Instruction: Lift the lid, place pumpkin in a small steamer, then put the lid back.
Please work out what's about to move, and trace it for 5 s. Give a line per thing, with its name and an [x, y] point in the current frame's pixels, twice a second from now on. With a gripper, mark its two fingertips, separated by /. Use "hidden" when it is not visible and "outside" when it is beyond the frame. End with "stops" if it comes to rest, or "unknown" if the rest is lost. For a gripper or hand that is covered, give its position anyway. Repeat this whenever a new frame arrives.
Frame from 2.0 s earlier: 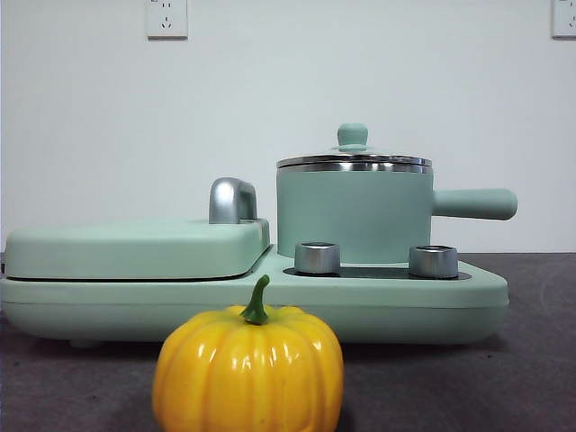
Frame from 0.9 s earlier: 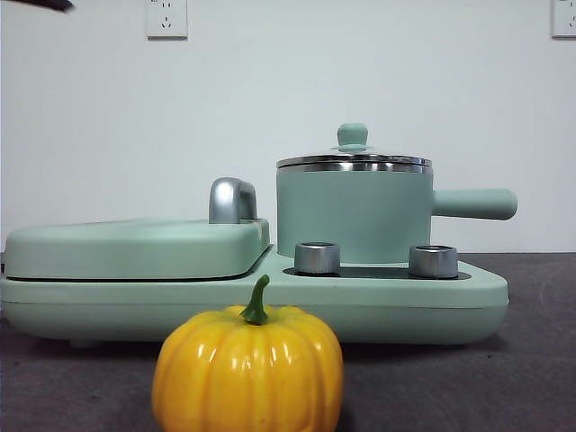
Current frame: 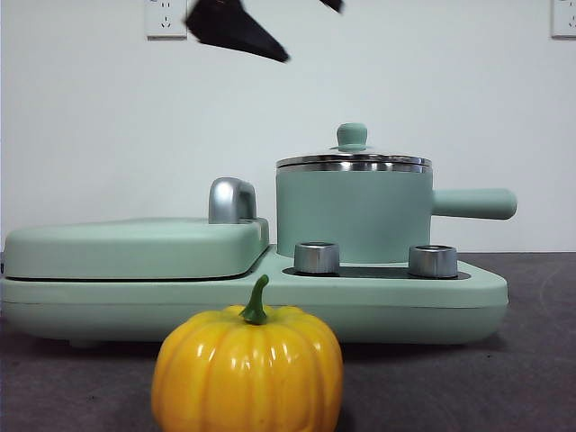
glass lid with green knob: [354, 152] [354, 152] [354, 152] [354, 152] [350, 141] [244, 37] [168, 14] [145, 8] [133, 7] stops
yellow pumpkin: [248, 369] [248, 369] [248, 369] [248, 369] [248, 369] [248, 369] [248, 369] [248, 369] [248, 369] [247, 368] [245, 335]
left gripper: [288, 59]/[341, 12] [328, 127]/[384, 105] [334, 148]/[392, 142] [347, 145]/[375, 144] [344, 130]/[372, 128] [241, 20]/[268, 14] outside outside outside outside outside
right gripper: outside outside outside outside outside outside [257, 57]/[365, 159] [190, 196]/[326, 245] [163, 340]/[317, 328] [157, 430]/[324, 381] [169, 376]/[326, 327]

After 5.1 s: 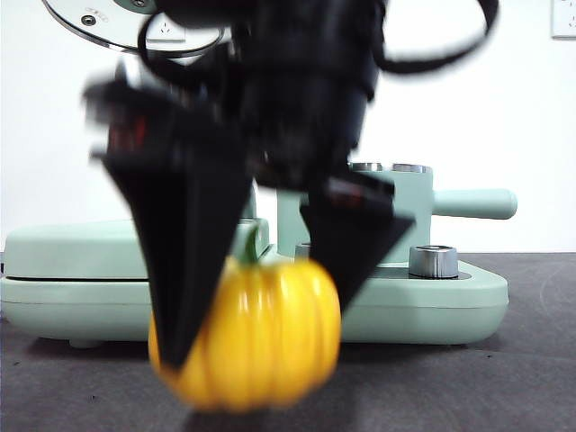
glass lid with green knob: [133, 9] [124, 13] [123, 16] [125, 25] [125, 25] [125, 25] [125, 25] [126, 25] [169, 24] [273, 51] [351, 107]
yellow pumpkin: [245, 331] [296, 142] [351, 124] [351, 192] hidden hidden hidden hidden hidden hidden hidden
left gripper: outside outside outside outside outside outside outside outside outside [275, 43]/[306, 35] [344, 93]/[375, 88]
right gripper: [171, 369]/[326, 320] [248, 154]/[349, 157] [318, 134]/[389, 135] [324, 197]/[390, 197] [320, 214]/[386, 212] [313, 221]/[385, 219] [305, 203]/[383, 203] [370, 21]/[437, 38] outside outside outside

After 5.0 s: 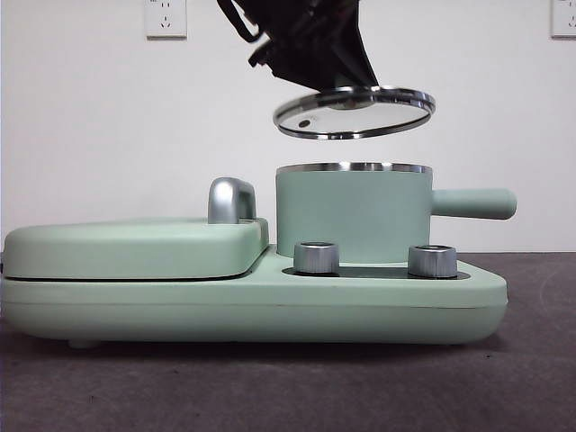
glass lid with green knob: [354, 109] [355, 140] [354, 145] [354, 146] [357, 147] [356, 151] stops
left gripper: [347, 95]/[378, 90] [348, 128]/[377, 124] [348, 137]/[377, 135] [348, 139]/[377, 137] [351, 139]/[380, 137] [350, 144]/[378, 143] [311, 118]/[368, 101] outside outside outside outside

